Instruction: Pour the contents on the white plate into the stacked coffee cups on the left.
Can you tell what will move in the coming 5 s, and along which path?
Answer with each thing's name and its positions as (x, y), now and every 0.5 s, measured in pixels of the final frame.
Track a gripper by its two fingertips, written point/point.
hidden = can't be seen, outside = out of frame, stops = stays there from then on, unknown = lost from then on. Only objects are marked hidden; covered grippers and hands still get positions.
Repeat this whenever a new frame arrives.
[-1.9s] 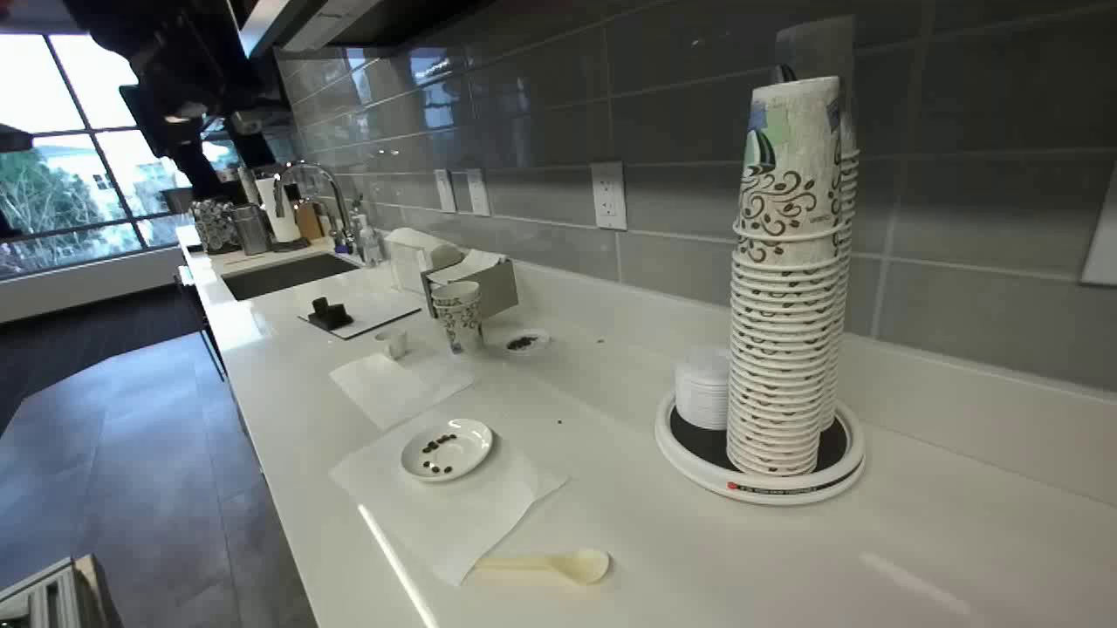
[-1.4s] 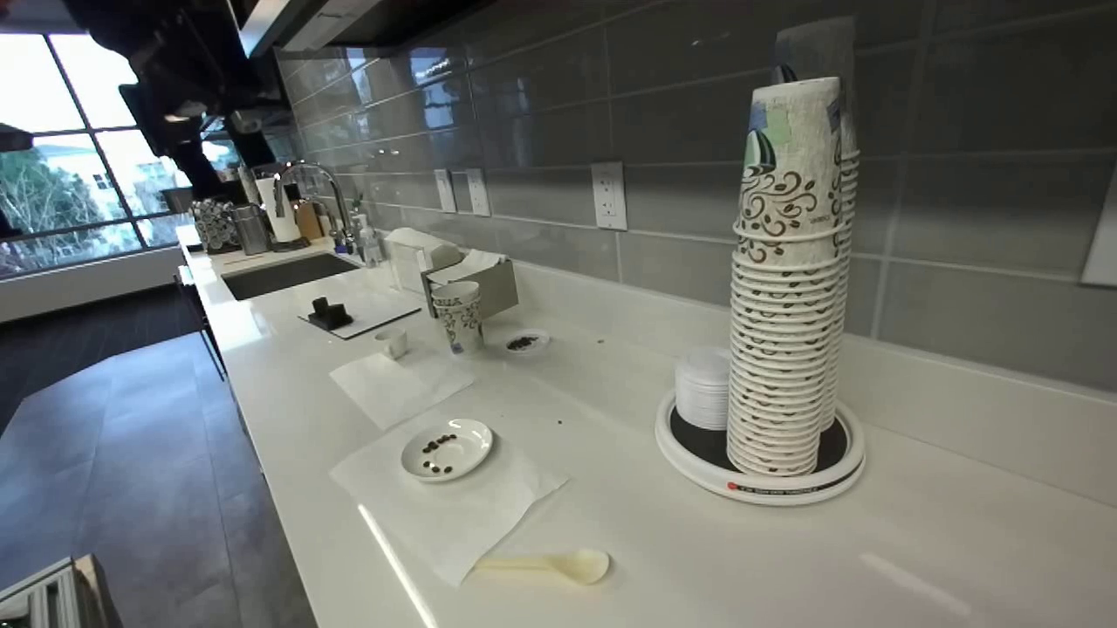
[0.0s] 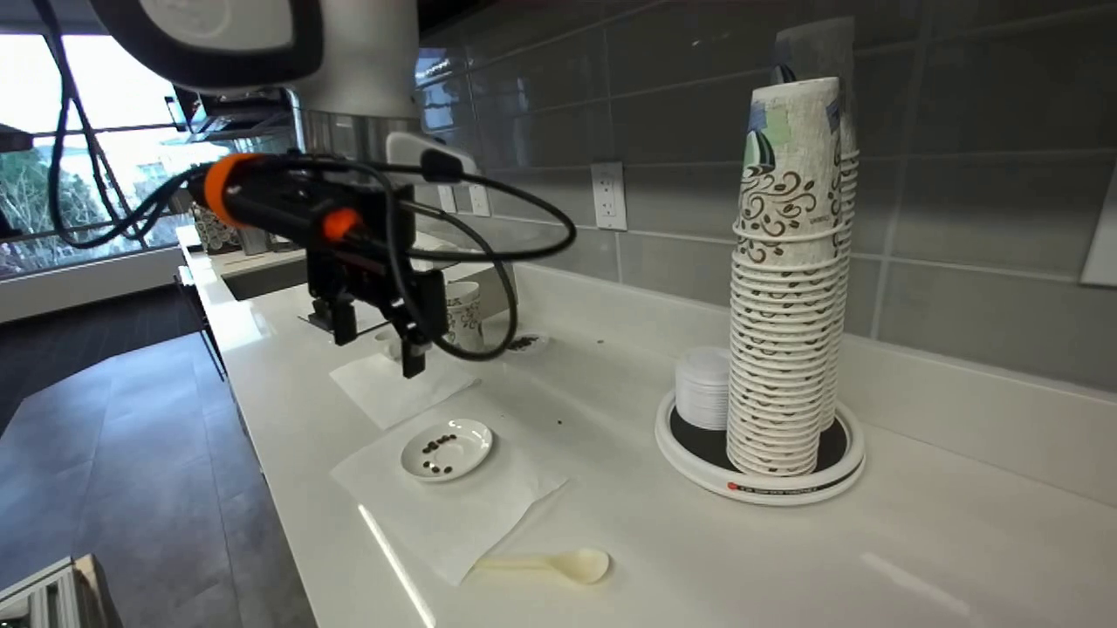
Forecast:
gripper: (412, 373)/(350, 344) (425, 397)/(360, 365) (425, 397)/(359, 365) (437, 420)/(378, 385) (463, 447)/(404, 409) (471, 461)/(414, 423) (477, 467)/(434, 436) (481, 467)/(450, 444) (491, 467)/(465, 446) (492, 472)/(465, 448) (482, 473)/(466, 458)

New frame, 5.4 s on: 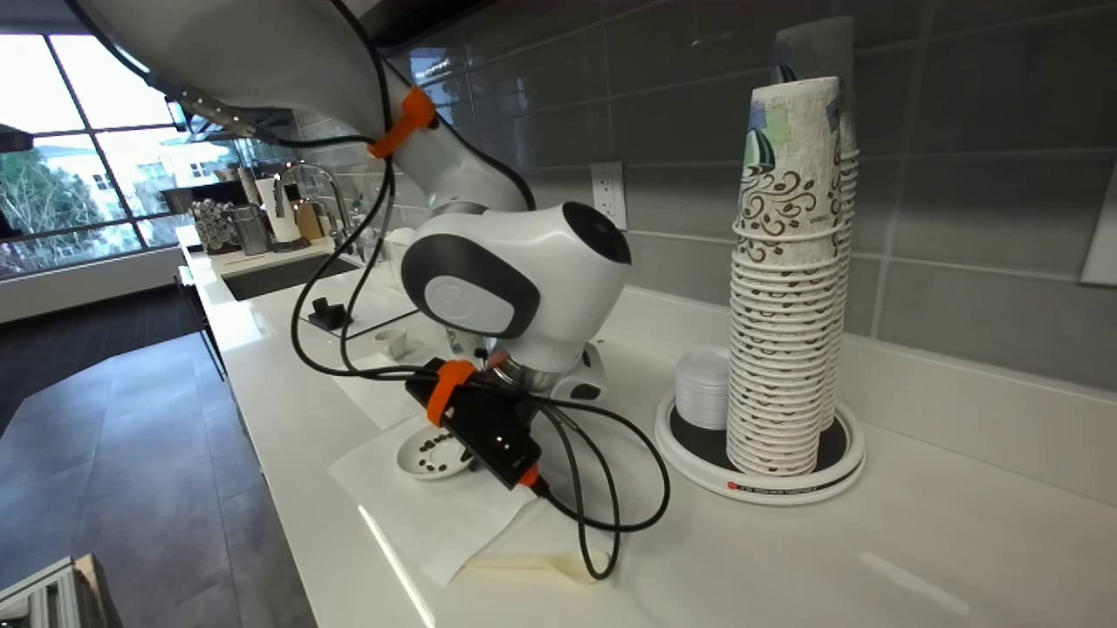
small white plate: (442, 450) (431, 444) (420, 439) (400, 406) (384, 373) (380, 365) (397, 348) (409, 314) (410, 280) (417, 255) (437, 262)
white paper towel: (440, 492) (438, 492) (437, 492) (435, 490) (428, 471) (424, 466) (424, 464) (433, 475) (440, 483) stops
cream plastic spoon: (543, 565) (542, 564) (541, 564) (520, 534) (494, 514) stops
dark coffee beans: (435, 454) (424, 448) (413, 442) (392, 409) (377, 377) (374, 368) (392, 352) hidden hidden hidden hidden
gripper: (473, 470)/(466, 463) (468, 464)/(464, 460) (450, 459)/(447, 455) (430, 426)/(427, 422) (409, 385)/(406, 382) (407, 382)/(404, 379) (423, 373)/(421, 369) (438, 326)/(435, 323) (431, 294)/(428, 291) (441, 264)/(437, 261) (463, 254)/(460, 251)

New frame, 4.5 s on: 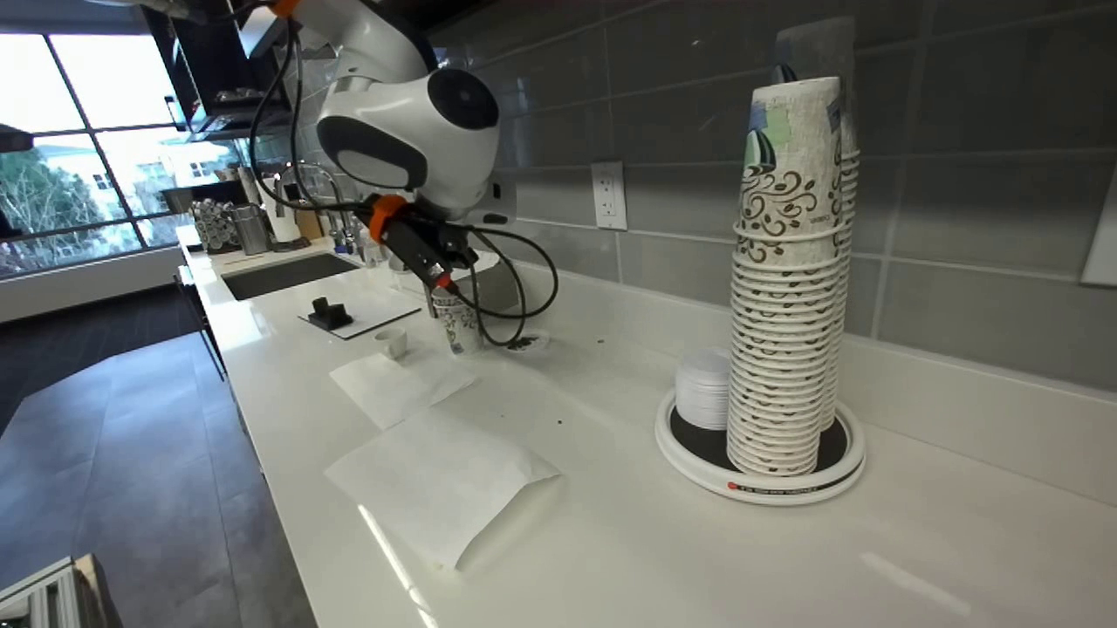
small white plate: (415, 255) (436, 262) (452, 268) (457, 272) (455, 270) (453, 272) (452, 284) stops
gripper: (439, 266)/(436, 263) (461, 253)/(459, 250) (478, 266)/(475, 264) stops

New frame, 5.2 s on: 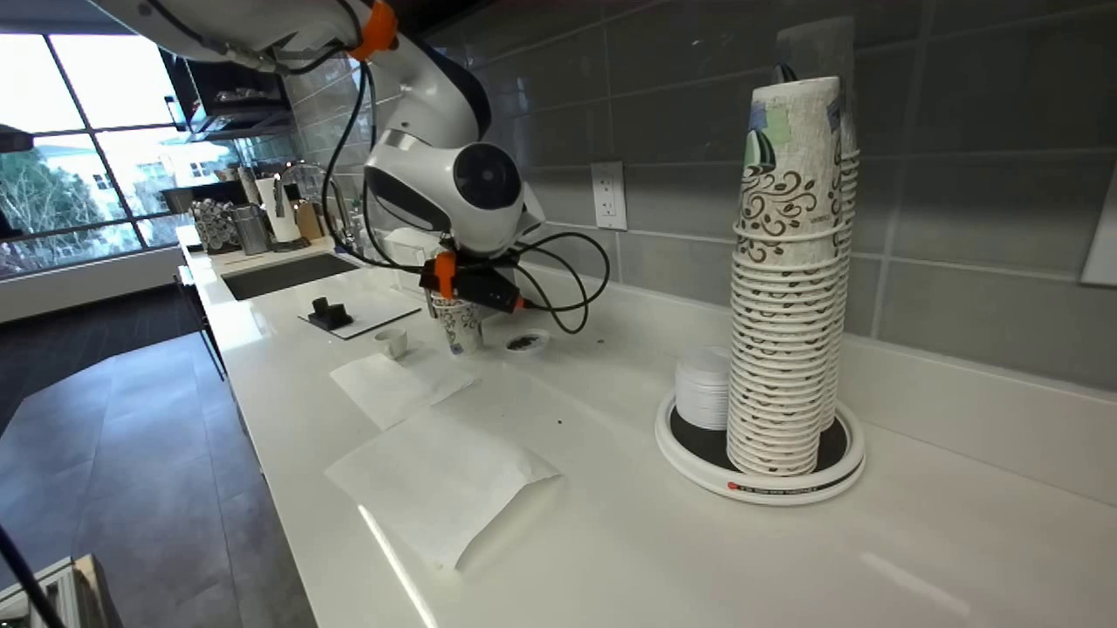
gripper: (480, 266)/(476, 265) (482, 257)/(478, 256) (483, 259)/(479, 258) (481, 260)/(477, 259) (478, 255)/(474, 255) (478, 254)/(474, 254) (469, 241)/(465, 241) (451, 241)/(447, 240) (440, 269)/(436, 267) (422, 297)/(419, 295) (418, 322)/(415, 319)

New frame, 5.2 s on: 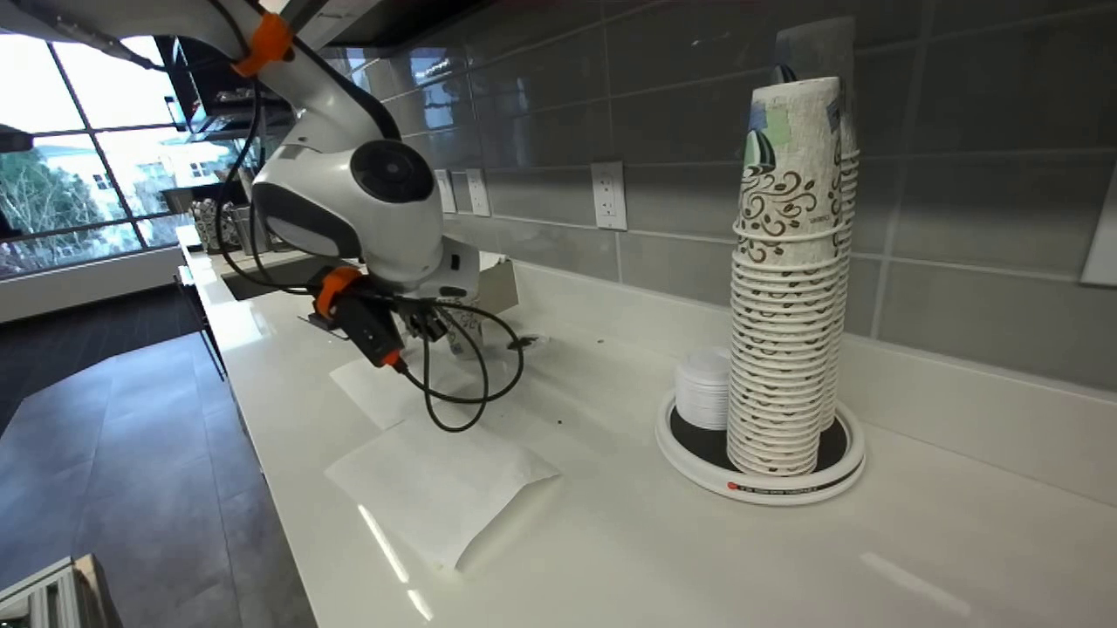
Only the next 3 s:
white paper towel: (440, 483) (440, 483) (440, 481) (446, 475) (456, 471) stops
gripper: (416, 336)/(413, 333) (418, 362)/(416, 359) (424, 381)/(421, 378) (430, 382)/(427, 379) (443, 385)/(425, 365) (462, 380)/(428, 349) (434, 358)/(401, 329)

